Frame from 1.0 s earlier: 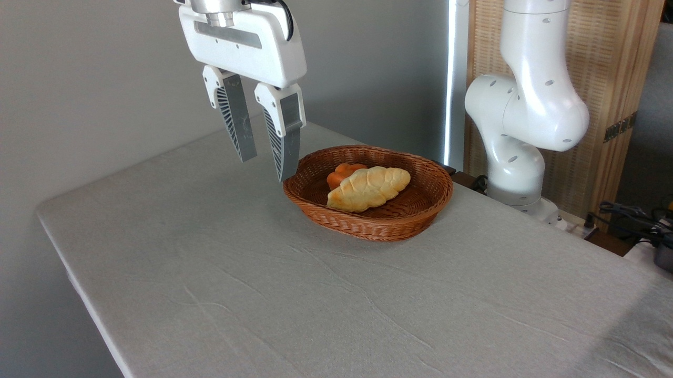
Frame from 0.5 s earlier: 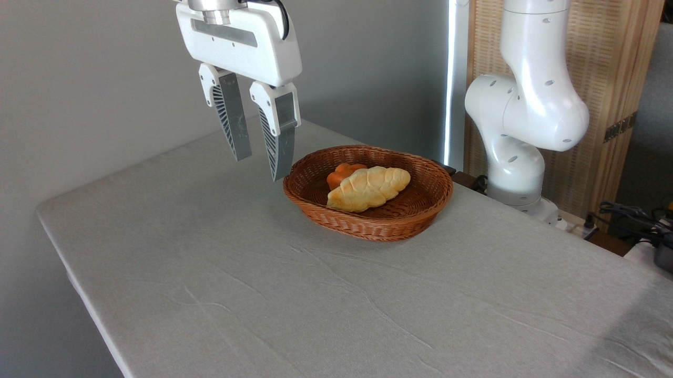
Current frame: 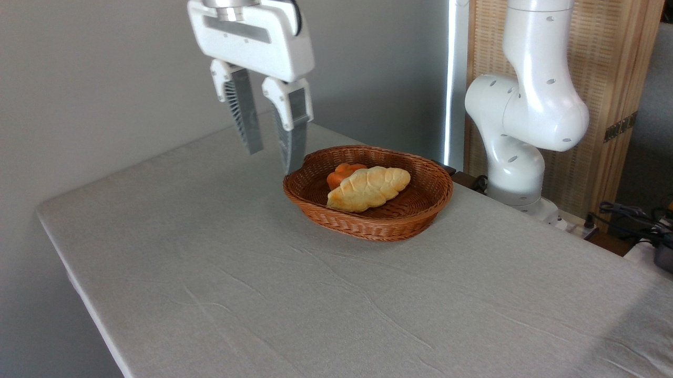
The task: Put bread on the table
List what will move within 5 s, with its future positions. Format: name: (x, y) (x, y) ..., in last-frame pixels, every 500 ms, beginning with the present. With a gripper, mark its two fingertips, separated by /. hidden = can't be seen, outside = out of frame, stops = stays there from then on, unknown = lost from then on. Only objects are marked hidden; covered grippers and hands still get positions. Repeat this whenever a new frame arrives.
braided bread loaf: (368, 189) (368, 189) (368, 190) (368, 192) (368, 191) (361, 187) (355, 184) (353, 184) (352, 185) (351, 188) (346, 180)
small orange muffin: (347, 180) (347, 180) (347, 180) (347, 180) (347, 180) (339, 177) (335, 176) stops
white gripper with gray fingers: (256, 150)/(294, 170) (321, 136)/(345, 154) (355, 166)/(378, 184) (363, 183)/(385, 200) (364, 185)/(385, 202) (355, 183)/(373, 199) (349, 182)/(364, 198) (346, 183)/(359, 200) (345, 185)/(355, 200) (346, 189)/(353, 199) (342, 179)/(347, 186)

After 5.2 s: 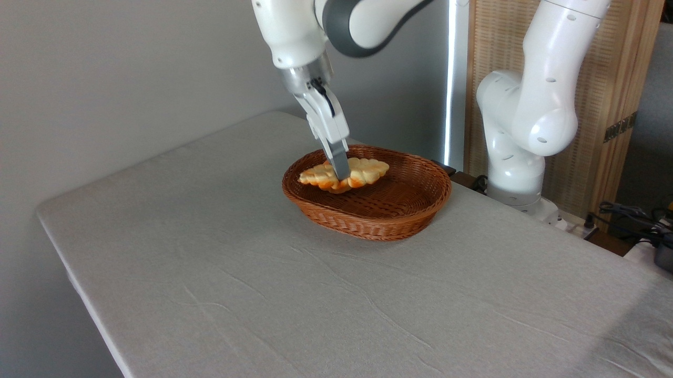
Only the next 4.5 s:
braided bread loaf: (343, 173) (314, 159) (236, 172) (222, 187) (203, 250) (211, 311) (209, 321) stops
white gripper with gray fingers: (339, 171)/(344, 177) (310, 156)/(316, 162) (233, 169)/(238, 176) (220, 187)/(224, 194) (208, 173)/(224, 198) (198, 165)/(216, 191) (210, 155)/(237, 179) (229, 158)/(261, 179) (240, 165)/(275, 185) (242, 171)/(279, 191)

